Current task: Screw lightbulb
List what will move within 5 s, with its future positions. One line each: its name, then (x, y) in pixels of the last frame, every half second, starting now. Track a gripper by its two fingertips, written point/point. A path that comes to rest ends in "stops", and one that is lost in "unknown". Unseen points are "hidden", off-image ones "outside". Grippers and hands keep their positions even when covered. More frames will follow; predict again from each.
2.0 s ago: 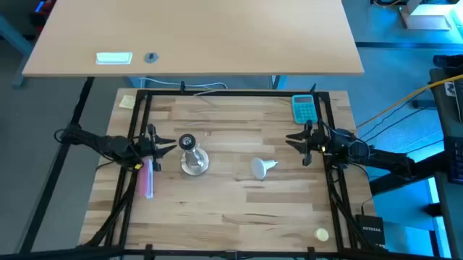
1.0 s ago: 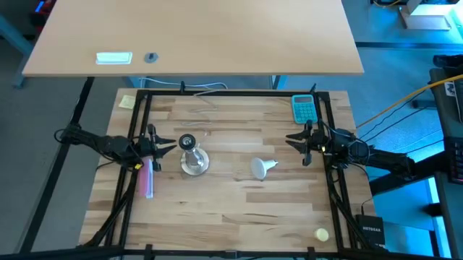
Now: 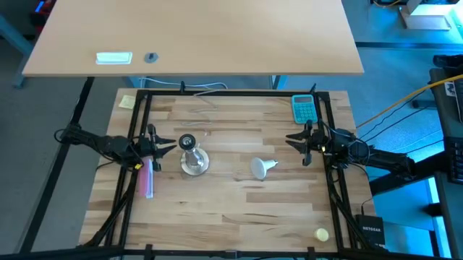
white lightbulb: (263, 168) (263, 168) (263, 168) (263, 168) (262, 167) (260, 162) (258, 156) (256, 147) (255, 143) (255, 137) (261, 129)
silver lamp base with black socket: (193, 155) (193, 155) (193, 155) (193, 155) (193, 155) (193, 155) (193, 155) (193, 155) (194, 155) (198, 153) (220, 158)
robot's left gripper: (176, 142)/(177, 145) (176, 140)/(176, 144) (174, 138)/(174, 141) (174, 138)/(174, 141) (174, 138)/(174, 141) (173, 135)/(174, 138) (172, 135)/(173, 144) (182, 144)/(184, 154) (194, 146)/(196, 157) (201, 144)/(202, 150) (228, 151)/(228, 157)
robot's right gripper: (285, 142)/(286, 137) (286, 143)/(285, 140) (287, 138)/(287, 135) (277, 166)/(275, 155) (269, 168)/(267, 157) (268, 166)/(267, 160) (265, 159)/(265, 153) (260, 150)/(260, 144) (257, 147)/(257, 140) (255, 144)/(255, 138) (263, 134)/(263, 126)

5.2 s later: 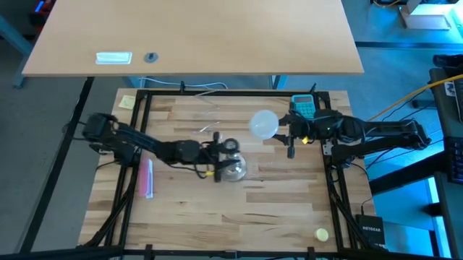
white lightbulb: (265, 126) (266, 125) (252, 139) (253, 149) stops
silver lamp base with black socket: (232, 162) (242, 168) (238, 171) (237, 175) (234, 180) (230, 186) (222, 196) (221, 198) (221, 197) (226, 186) (227, 177)
robot's left gripper: (240, 155)/(240, 161) (251, 163)/(250, 169) (247, 167)/(246, 173) (247, 171)/(245, 177) (245, 177)/(242, 184) (240, 183)/(236, 189) (232, 194)/(227, 199) (232, 195)/(227, 201) (231, 198)/(227, 203) (238, 183)/(235, 189) (238, 172)/(236, 178)
robot's right gripper: (265, 133)/(266, 125) (266, 132)/(267, 124) (257, 144)/(258, 138) (257, 153)/(258, 147) (260, 151)/(263, 142) (253, 150)/(256, 136) (229, 164)/(227, 153) (217, 165)/(213, 157) (213, 143)/(213, 142) (221, 129)/(221, 124) (253, 130)/(253, 118)

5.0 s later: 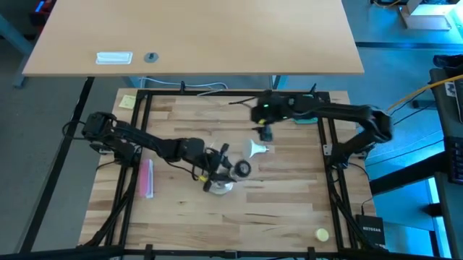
white lightbulb: (256, 149) (255, 149) (254, 148) (253, 140) (253, 120) (252, 104) (246, 109) (239, 114) (229, 118) (220, 122) (218, 123)
silver lamp base with black socket: (227, 177) (226, 168) stops
robot's left gripper: (238, 172)/(236, 178) (234, 161)/(233, 167) (235, 160)/(233, 166) (234, 155)/(232, 167) (220, 144)/(218, 157) (225, 142)/(223, 156) (234, 144)/(232, 157) (227, 144)/(225, 157) (205, 122)/(204, 140) (220, 119)/(220, 139) (226, 118)/(227, 135)
robot's right gripper: (253, 130)/(253, 118) (265, 150)/(266, 140) (258, 153)/(260, 142) (259, 150)/(259, 144) (259, 133)/(260, 128) (255, 110)/(258, 103) (249, 117)/(250, 110) (237, 120)/(237, 112) (233, 121)/(234, 112) (218, 129)/(219, 121) (216, 133)/(216, 124)

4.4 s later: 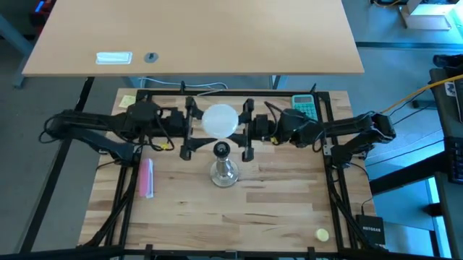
white lightbulb: (220, 122) (219, 123) (217, 125) (212, 127) (214, 133) (221, 140) (219, 141) (220, 141) (217, 147) (213, 152) (208, 150)
robot's left gripper: (218, 121)/(218, 140) (226, 117)/(227, 137) (225, 120)/(226, 131) (221, 124)/(222, 135) (217, 124)/(220, 134) (228, 139)/(230, 149) (226, 139)/(228, 149) (228, 140)/(230, 149) (228, 141)/(230, 151) (224, 151)/(224, 161) (221, 146)/(223, 155)
robot's right gripper: (218, 130)/(219, 121) (216, 131)/(217, 122) (224, 140)/(225, 122) (235, 161)/(238, 141) (218, 166)/(219, 149) (217, 161)/(217, 153) (217, 161)/(218, 154) (217, 161)/(217, 154) (216, 165)/(216, 157) (216, 178)/(213, 169) (213, 172)/(211, 164)

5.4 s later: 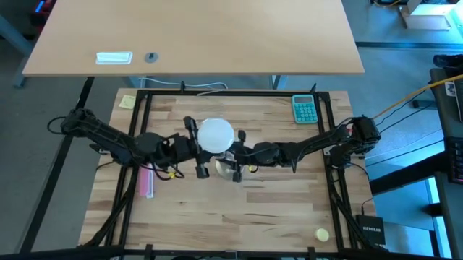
white lightbulb: (216, 136) (214, 137) (208, 150) (211, 153) (207, 149) (203, 145) (199, 141) (201, 134) (211, 132) (225, 132) (227, 130)
robot's left gripper: (223, 135)/(225, 144) (222, 136)/(225, 145) (214, 145)/(216, 154) (216, 150)/(217, 160) (218, 152)/(218, 161) (216, 150)/(217, 159) (212, 137)/(214, 147) (213, 132)/(216, 141) (220, 127)/(223, 136) (232, 125)/(237, 133) (232, 126)/(237, 133)
robot's right gripper: (216, 157)/(217, 149) (222, 160)/(224, 146) (240, 157)/(242, 138) (223, 155)/(225, 141) (219, 151)/(219, 151) (221, 145)/(221, 143) (244, 152)/(248, 140) (228, 157)/(231, 143) (221, 154)/(223, 147) stops

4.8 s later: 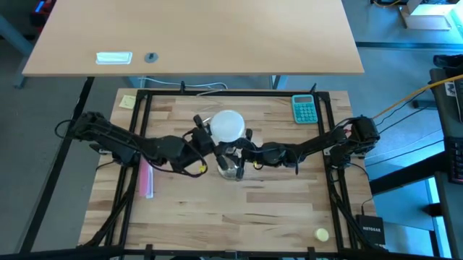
white lightbulb: (227, 128) (226, 134) (224, 144) (220, 162) (218, 175) (227, 171) (226, 157) (219, 125) (219, 123) (219, 126) (216, 141)
silver lamp base with black socket: (231, 158) (232, 161) (233, 167) (235, 180) (238, 188) (235, 184) (229, 175) (224, 151) (224, 149) (225, 149) (227, 160)
robot's left gripper: (233, 124)/(238, 131) (234, 129)/(238, 136) (235, 142)/(237, 151) (236, 168)/(234, 177) (233, 177)/(229, 185) (234, 174)/(226, 189) (217, 149)/(215, 167) (209, 127)/(214, 144) (217, 118)/(226, 134) (223, 120)/(229, 130) (224, 132)/(228, 141)
robot's right gripper: (221, 153)/(223, 147) (221, 154)/(223, 147) (222, 170)/(221, 162) (229, 194)/(225, 187) (230, 197)/(226, 190) (224, 191)/(220, 183) (220, 179)/(218, 171) (216, 149)/(216, 141) (216, 148)/(216, 140) (216, 148)/(216, 140) (217, 156)/(216, 148)

